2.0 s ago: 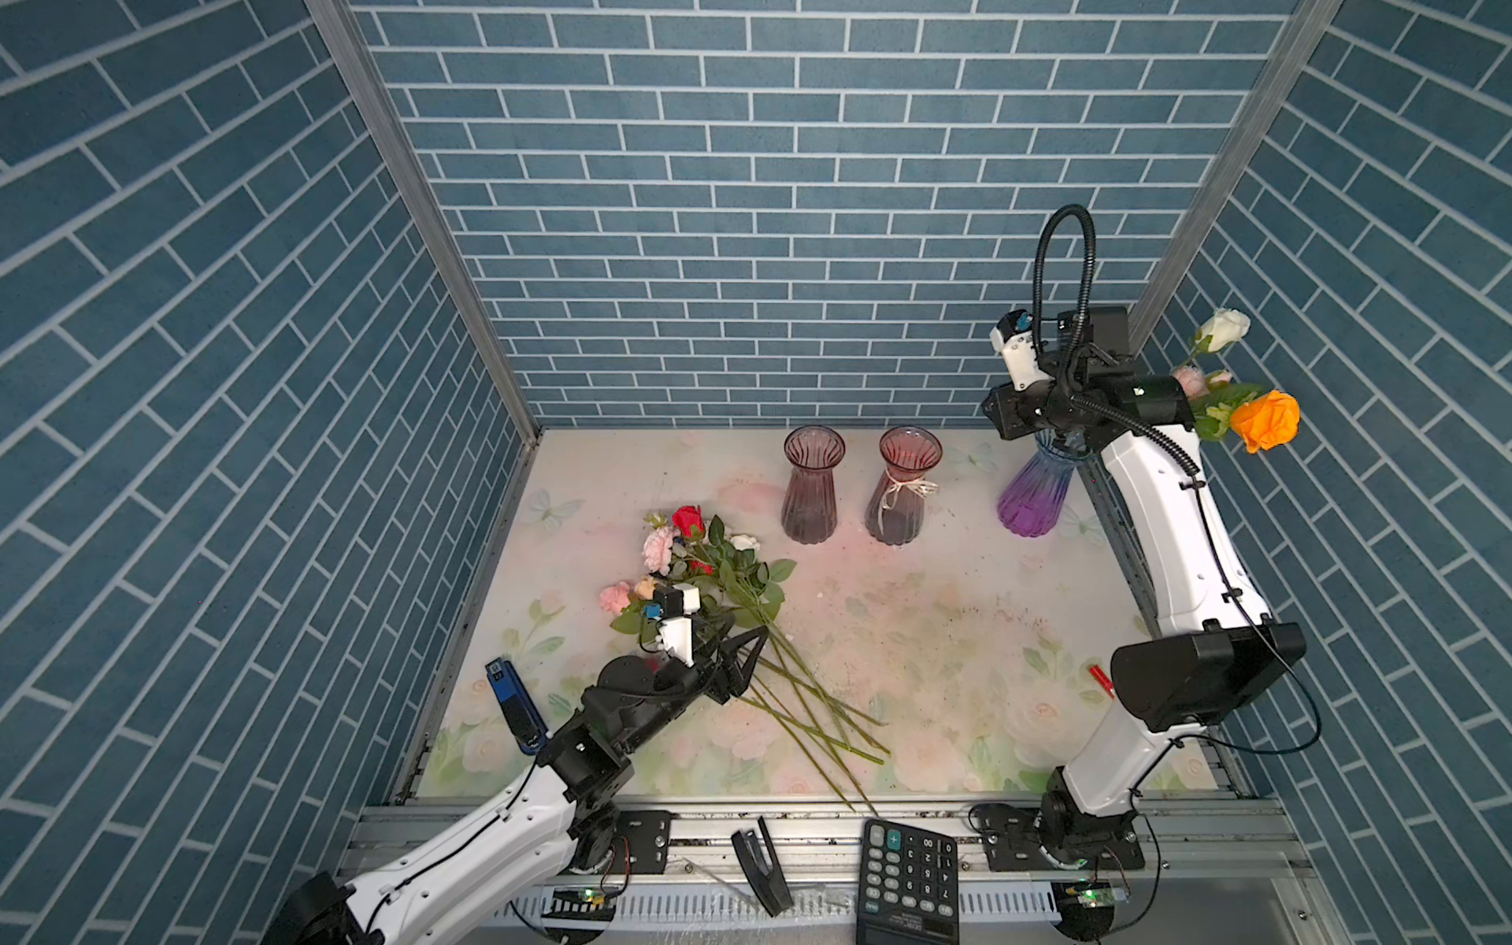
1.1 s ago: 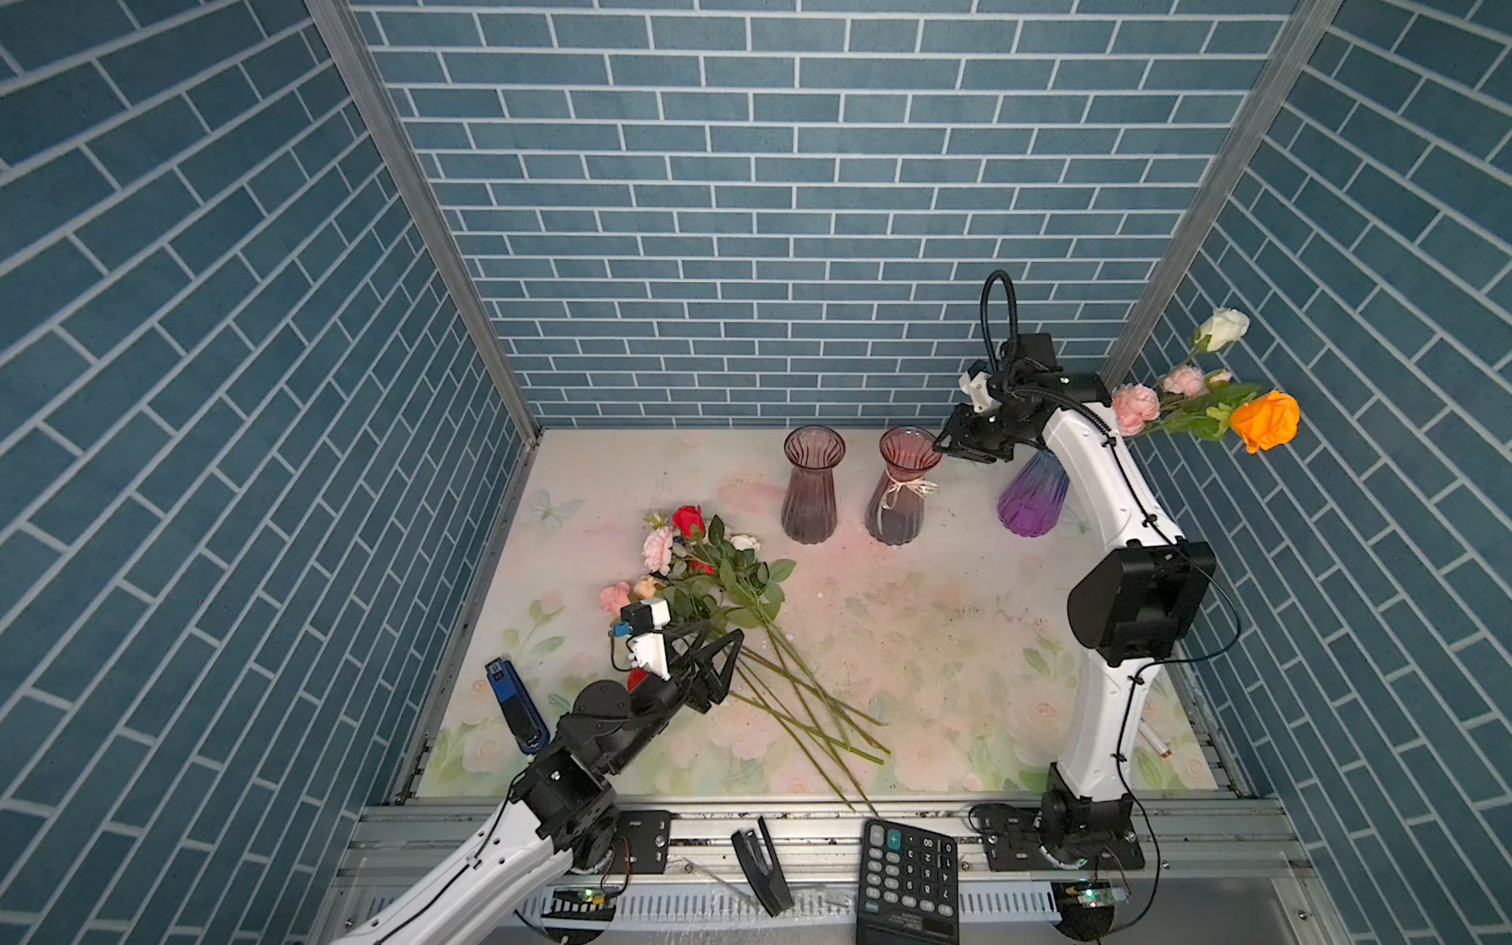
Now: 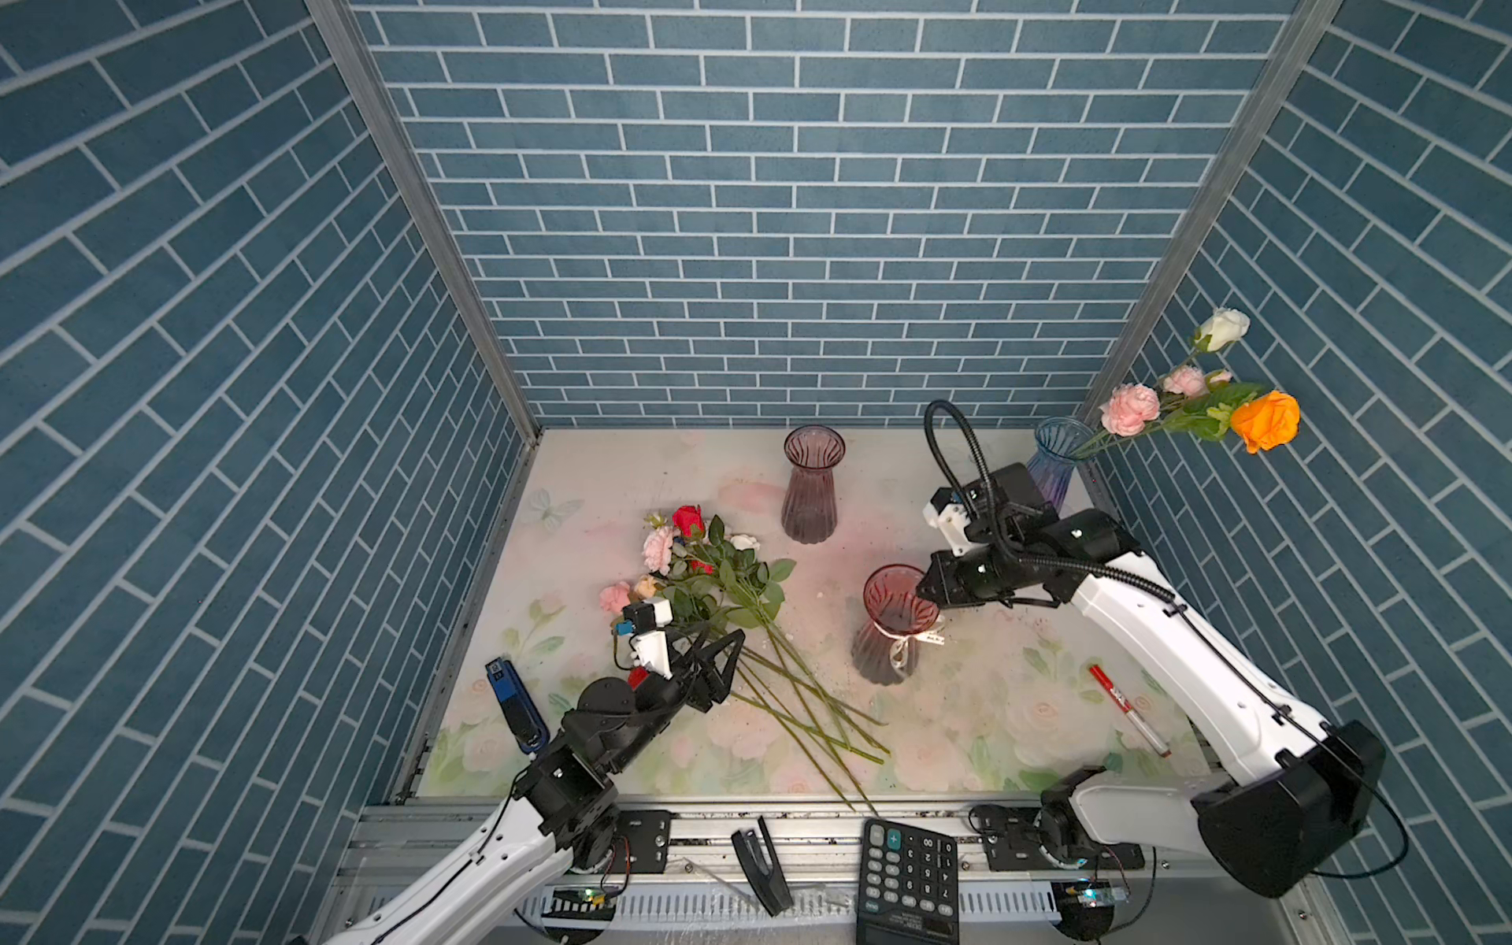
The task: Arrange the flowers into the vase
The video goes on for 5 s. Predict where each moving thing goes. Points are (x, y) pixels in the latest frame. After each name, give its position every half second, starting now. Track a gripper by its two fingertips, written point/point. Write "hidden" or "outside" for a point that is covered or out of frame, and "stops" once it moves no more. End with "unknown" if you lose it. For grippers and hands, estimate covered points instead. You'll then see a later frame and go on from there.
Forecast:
blue rose: (744, 619) (744, 619) (744, 619) (744, 619) (744, 619) (744, 619) (747, 613) (756, 581) (756, 534) (765, 524) (787, 497)
red rose with long stem: (751, 626) (751, 626) (751, 626) (751, 626) (751, 626) (751, 626) (756, 625) (775, 621) (785, 621) stops
pale pink flower spray: (723, 600) (723, 600) (723, 600) (723, 600) (723, 600) (723, 600) (730, 594) (759, 570) stops
robot's left gripper: (711, 625)/(743, 635) (712, 626)/(744, 635) (720, 628)/(751, 632) (697, 612)/(717, 614) (685, 627)/(710, 626) (682, 623)/(705, 624) (682, 626)/(705, 627) (721, 598)/(735, 600) (747, 557)/(753, 556) (756, 535)/(758, 534) (780, 521)/(781, 521)
robot's right gripper: (921, 590)/(925, 590) (911, 608)/(915, 607) (933, 567)/(954, 562) (797, 686)/(808, 669) (772, 712)/(784, 699) (772, 713)/(777, 708) (784, 655)/(784, 655) (836, 628)/(836, 627) (838, 634)/(838, 634) (842, 652)/(843, 651) (873, 644)/(888, 630)

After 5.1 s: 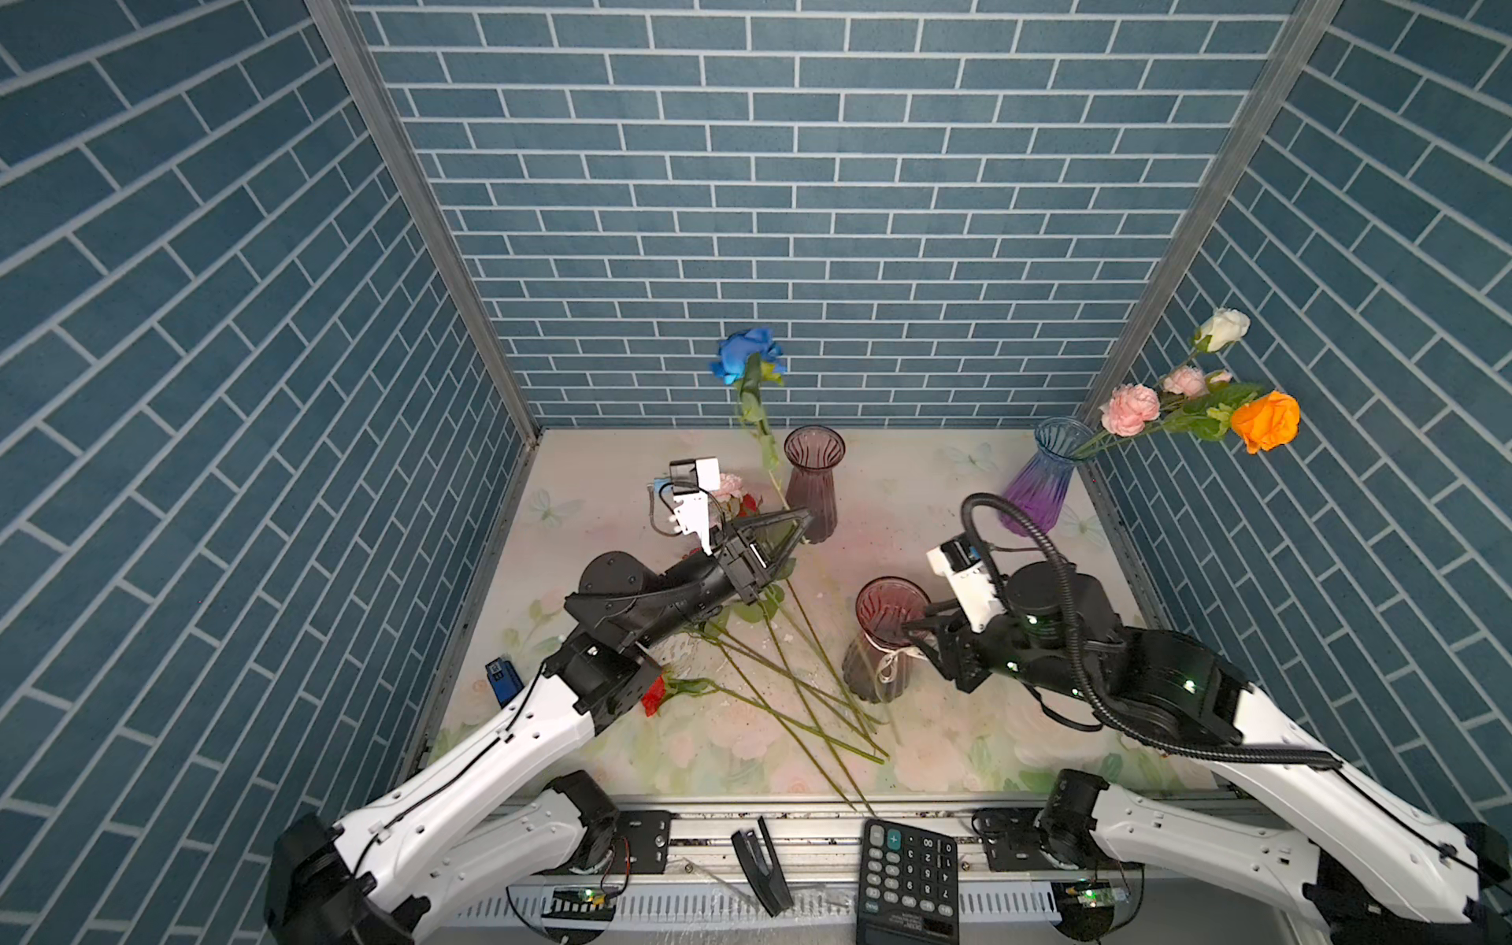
blue rose: (791, 491) (900, 397) (910, 409) (912, 386) (904, 367) (897, 387) (908, 499) (822, 535) (794, 608) (795, 608) (790, 583)
pale pink flower spray: (758, 572) (735, 593) stops
robot's left gripper: (809, 513)/(809, 513) (906, 461)/(908, 463) (915, 472)/(916, 474) (911, 432)/(912, 434) (904, 431)/(906, 432) (901, 431)/(903, 433) (865, 506)/(910, 550) (735, 570)/(793, 590) (724, 627)/(776, 628) (787, 599)/(810, 595) (788, 590)/(798, 585)
robot's right gripper: (904, 627)/(924, 612) (1017, 622)/(1049, 618) (1018, 625)/(1050, 622) (1008, 620)/(1039, 617) (1006, 618)/(1037, 615) (1004, 617)/(1034, 614) (1004, 618)/(1035, 614) (957, 638)/(986, 632) (946, 687)/(974, 687) stops

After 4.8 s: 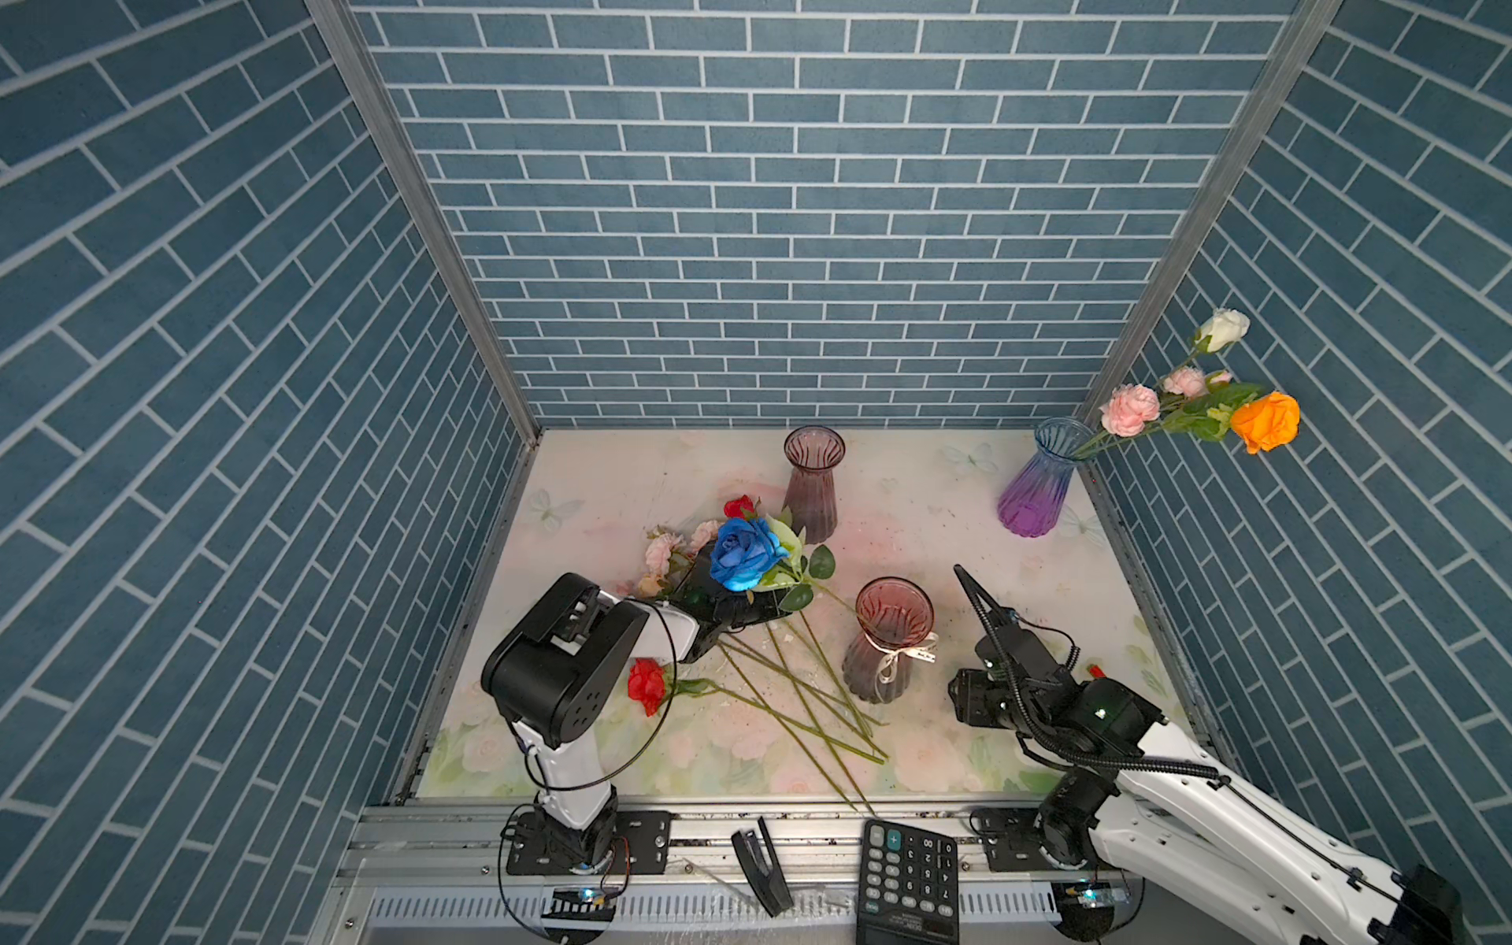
red rose with long stem: (782, 621) (777, 621) (777, 612) (751, 591) (633, 501) (543, 413) (714, 405) (812, 408) (847, 394) (891, 373) (907, 393)
robot's left gripper: (792, 593)/(807, 588) (790, 583)/(794, 580) (785, 586)/(785, 585) (757, 566)/(758, 566) (676, 527)/(678, 528) (638, 493)/(639, 496) (740, 468)/(740, 469) (836, 493)/(837, 495) (837, 488)/(849, 510) (686, 560)/(699, 597) (705, 600)/(721, 626)
robot's right gripper: (950, 689)/(983, 692) (945, 688)/(977, 691) (940, 684)/(972, 687) (943, 654)/(973, 657) (939, 611)/(958, 605) (898, 568)/(894, 550) (851, 548)/(845, 523) (827, 568)/(828, 542) (832, 535)/(832, 534) (967, 451)/(968, 450) (886, 481)/(887, 480)

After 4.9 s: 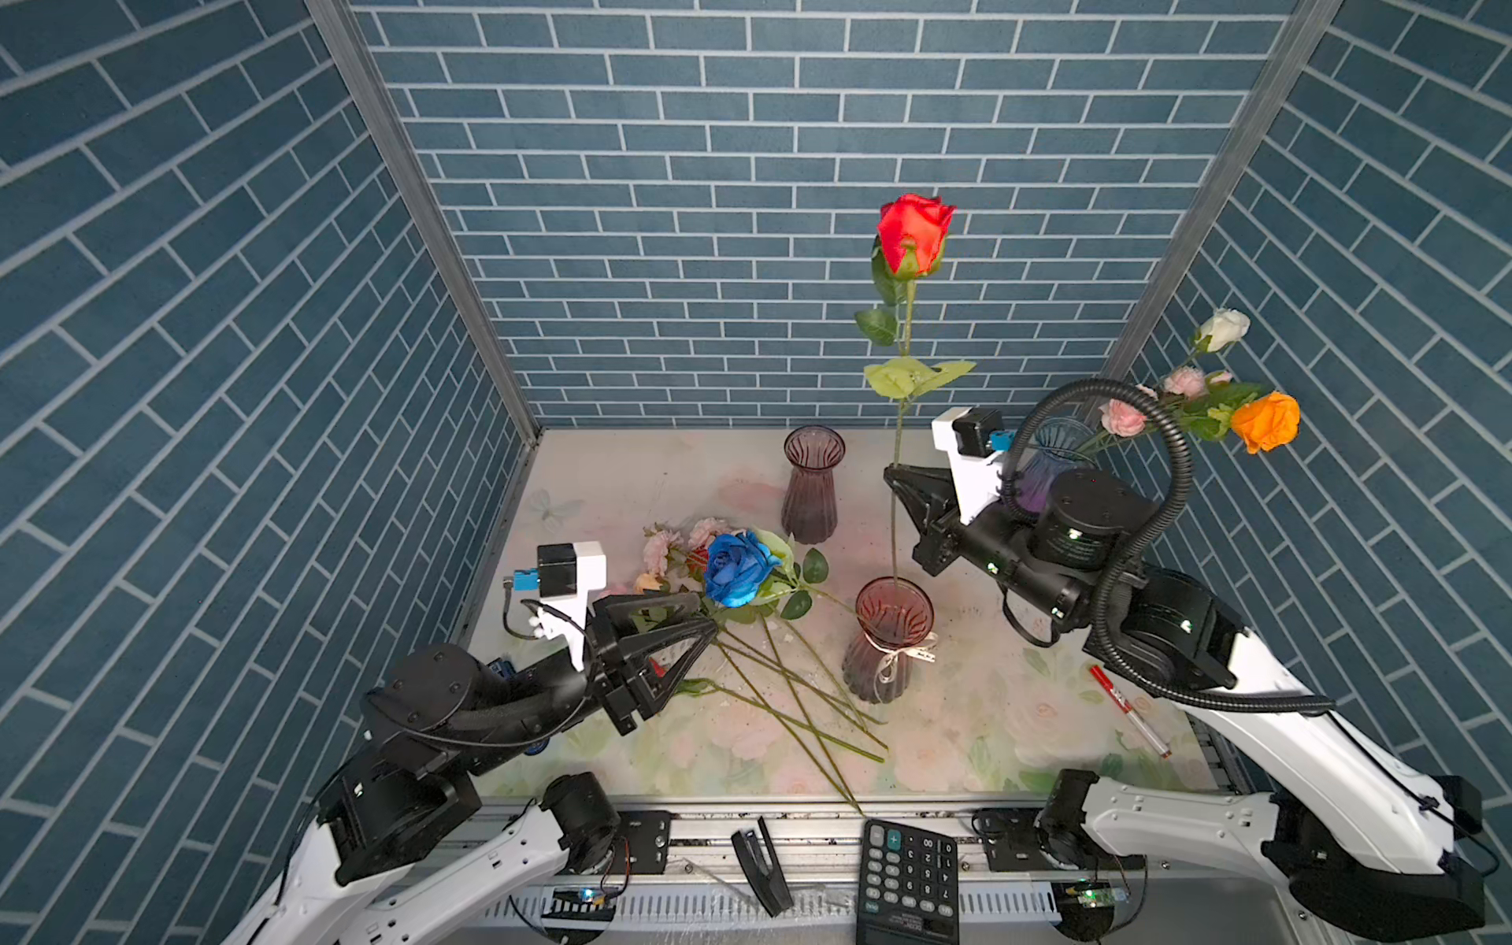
red rose with long stem: (903, 378) (921, 446) (902, 482) (901, 498) stops
pale pink flower spray: (735, 593) (735, 593) (735, 593) (735, 593) (735, 593) (735, 593) (735, 593) (735, 593) (735, 593) (735, 593) (733, 561)
robot's left gripper: (702, 597)/(718, 624) (704, 604)/(719, 628) (703, 602)/(720, 622) (702, 608)/(726, 616) (732, 612)/(749, 604) (772, 602)/(787, 590) (781, 607)/(794, 594) (779, 601)/(792, 588) (770, 615)/(788, 601) (770, 621)/(788, 607) (772, 588)/(773, 587)
robot's right gripper: (889, 469)/(891, 468) (897, 527)/(899, 526) (874, 551)/(915, 534) (962, 558)/(1004, 545) (980, 615)/(1021, 609) (995, 628)/(1035, 623) (1022, 642)/(1063, 638) stops

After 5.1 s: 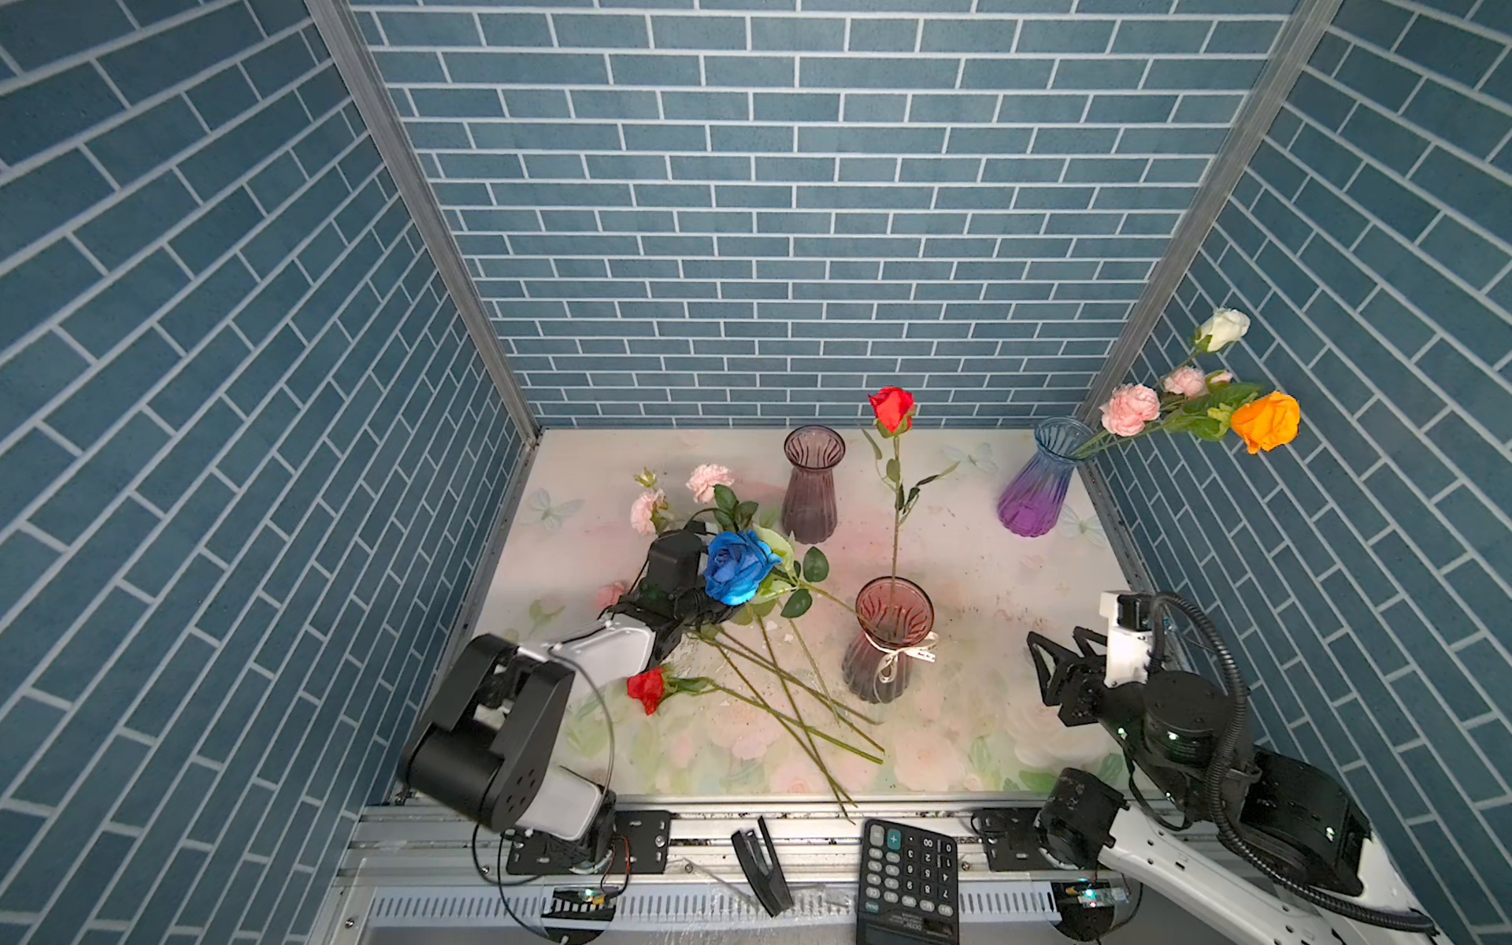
pale pink flower spray: (732, 553) (572, 406) (563, 423) (620, 403) (676, 397) (683, 392) (830, 336) (855, 353) (833, 421) (847, 448) (816, 516)
robot's left gripper: (767, 574)/(768, 572) (675, 468)/(678, 467) (690, 543)/(692, 544) (719, 520)/(719, 522) (769, 517)/(769, 519) (775, 510)/(775, 511) (755, 523)/(765, 543) (725, 561)/(740, 579) (711, 569)/(725, 587) stops
robot's right gripper: (1029, 634)/(1072, 631) (1017, 590)/(1052, 567) (913, 621)/(918, 580) (841, 595)/(841, 559) (757, 551)/(756, 524) (758, 548)/(758, 546) (856, 498)/(856, 496) (860, 488)/(861, 487) (864, 518)/(866, 517) (877, 541)/(879, 540) (887, 571)/(920, 544)

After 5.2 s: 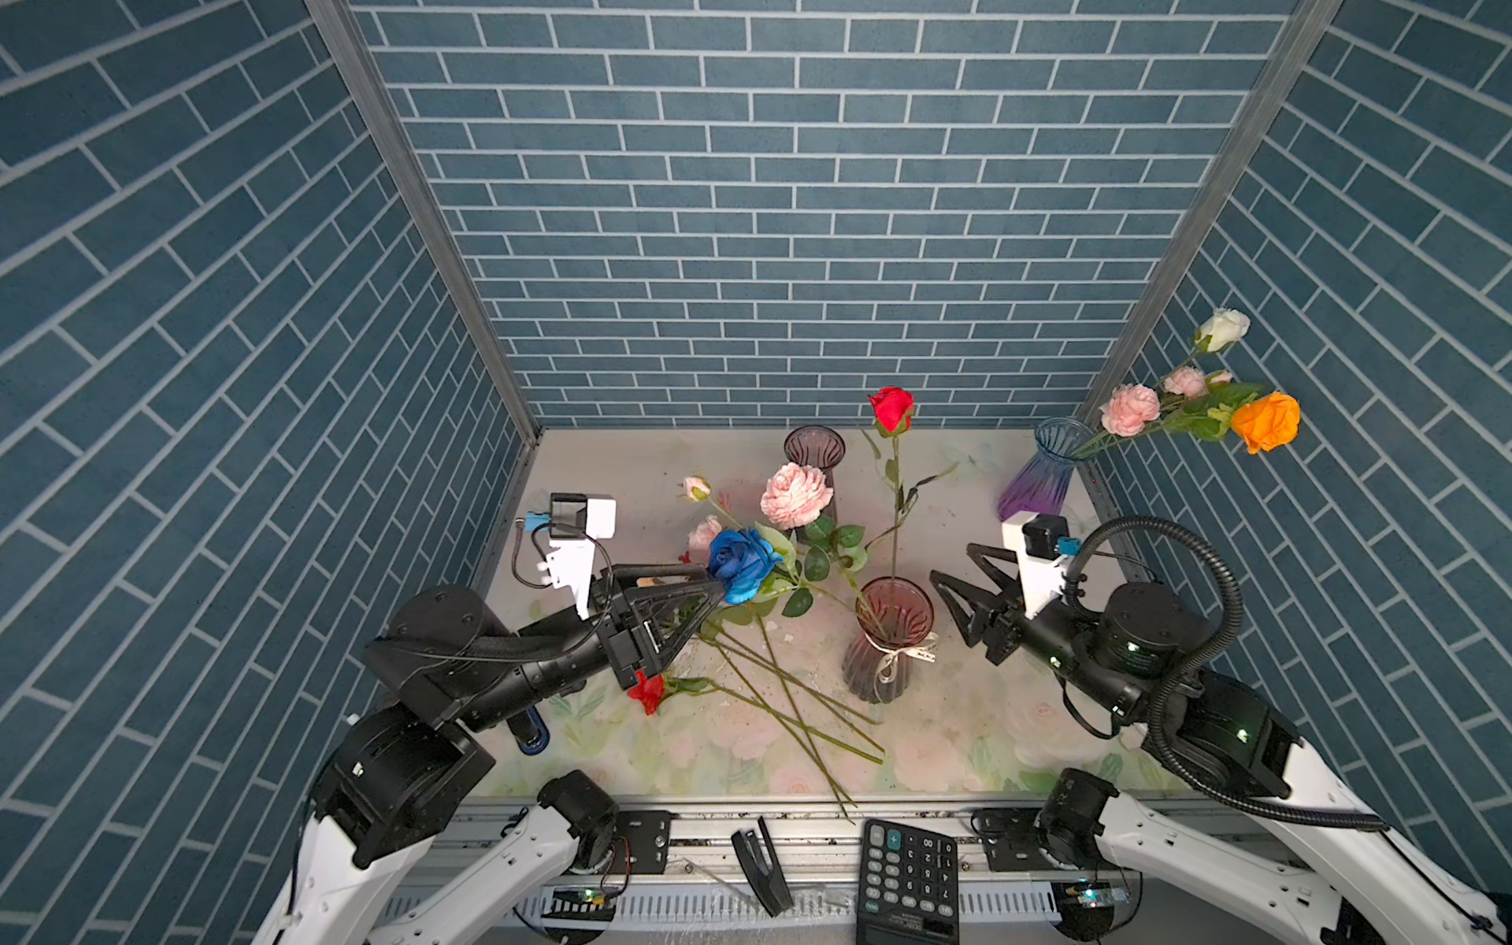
pink glass vase with ribbon: (886, 640) (886, 640) (886, 640) (887, 639) (898, 626) (934, 568) (950, 512) (955, 475) stops
blue rose: (789, 586) (789, 586) (789, 586) (790, 589) (797, 585) (829, 515) (862, 438) (882, 396) (888, 376) (893, 365) (905, 352)
red rose with long stem: (898, 498) (898, 498) (898, 498) (895, 499) (882, 497) (879, 461) (911, 404) (930, 369) (933, 361) stops
pale pink flower spray: (803, 543) (800, 543) (801, 533) (800, 534) (808, 530) (842, 482) (883, 409) (901, 373) (904, 362) (911, 356) (919, 350)
robot's left gripper: (707, 569)/(724, 585) (624, 566)/(642, 591) (590, 580)/(609, 604) stops
robot's right gripper: (929, 573)/(964, 549) (927, 595)/(963, 585) (913, 599)/(934, 597) (908, 603)/(917, 603) (920, 598)/(926, 597) (955, 525)/(960, 526) (978, 478)/(983, 480) (979, 442)/(983, 444) (978, 437)/(982, 439) (972, 423)/(982, 430) (971, 412)/(984, 421)

